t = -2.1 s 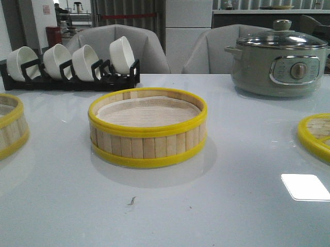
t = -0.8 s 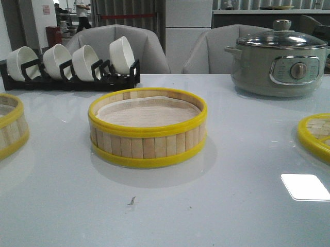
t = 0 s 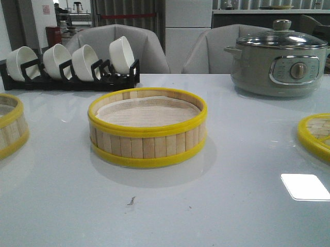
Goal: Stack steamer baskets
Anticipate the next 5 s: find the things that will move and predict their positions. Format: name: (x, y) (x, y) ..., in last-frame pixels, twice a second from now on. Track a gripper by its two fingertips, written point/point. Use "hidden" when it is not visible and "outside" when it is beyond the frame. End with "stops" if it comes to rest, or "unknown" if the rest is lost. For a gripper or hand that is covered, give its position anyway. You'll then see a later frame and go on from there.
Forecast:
yellow-rimmed bamboo steamer basket: (10, 126) (10, 126) (10, 126) (11, 121) (37, 108) (97, 97) (155, 86) (145, 89) (142, 92) (146, 92) (153, 93)
robot's left gripper: outside outside/(14, 118) outside/(13, 139) outside/(6, 136) (49, 74)/(57, 75) (152, 45)/(160, 46) (202, 79)/(210, 81) (191, 87)/(199, 89) (190, 89)/(198, 92) (203, 91)/(211, 93) (207, 91)/(215, 93)

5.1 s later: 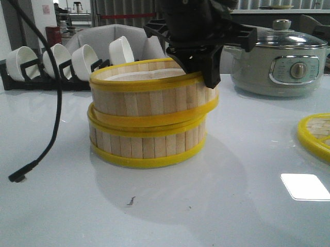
yellow-rimmed bamboo steamer basket: (154, 93) (150, 91) (148, 91) (145, 92) (145, 93) (145, 93) (145, 93) (150, 94) (153, 95) (152, 94) (150, 92)
robot's left gripper: (206, 90)/(214, 93) (200, 88)/(207, 91) (194, 88)/(202, 90) (196, 91)/(204, 93) (196, 91)/(204, 93) (198, 91)/(206, 94) (199, 92)/(207, 94) (201, 93)/(209, 94) (209, 94)/(217, 95) (203, 92)/(211, 94) (199, 90)/(207, 92)

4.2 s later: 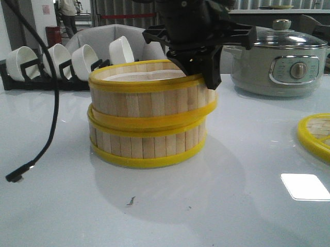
robot's left gripper: (206, 93)/(214, 94) (202, 91)/(210, 93) (199, 90)/(207, 92) (196, 88)/(210, 93) (193, 85)/(215, 91) (197, 87)/(219, 92) (201, 88)/(224, 92) (206, 74)/(229, 77) (216, 85)/(241, 89) (212, 120)/(235, 127) (209, 118)/(217, 120)

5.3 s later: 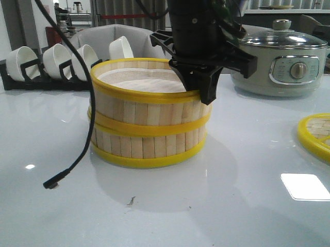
yellow-rimmed bamboo steamer basket: (152, 97) (151, 97) (151, 96) (151, 96) (150, 96) (147, 96) (146, 96) (145, 96) (145, 96) (145, 94) (144, 93)
robot's left gripper: (201, 104)/(207, 107) (197, 103)/(203, 106) (197, 102)/(203, 105) (196, 102)/(202, 106) (193, 103)/(200, 106) (191, 102)/(197, 105) (187, 100)/(194, 103) (188, 100)/(195, 103) (175, 94)/(195, 102) (175, 85)/(195, 93) (181, 88)/(202, 95)

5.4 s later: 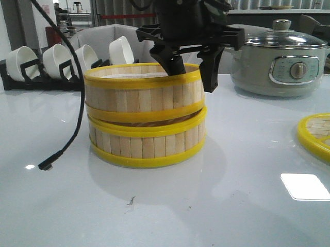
robot's left gripper: (186, 92)/(209, 98) (187, 95)/(211, 100) (195, 98)/(219, 104) (195, 99)/(220, 105) (191, 97)/(216, 104) (191, 94)/(218, 102) (192, 85)/(219, 93) (182, 74)/(207, 84) outside outside outside

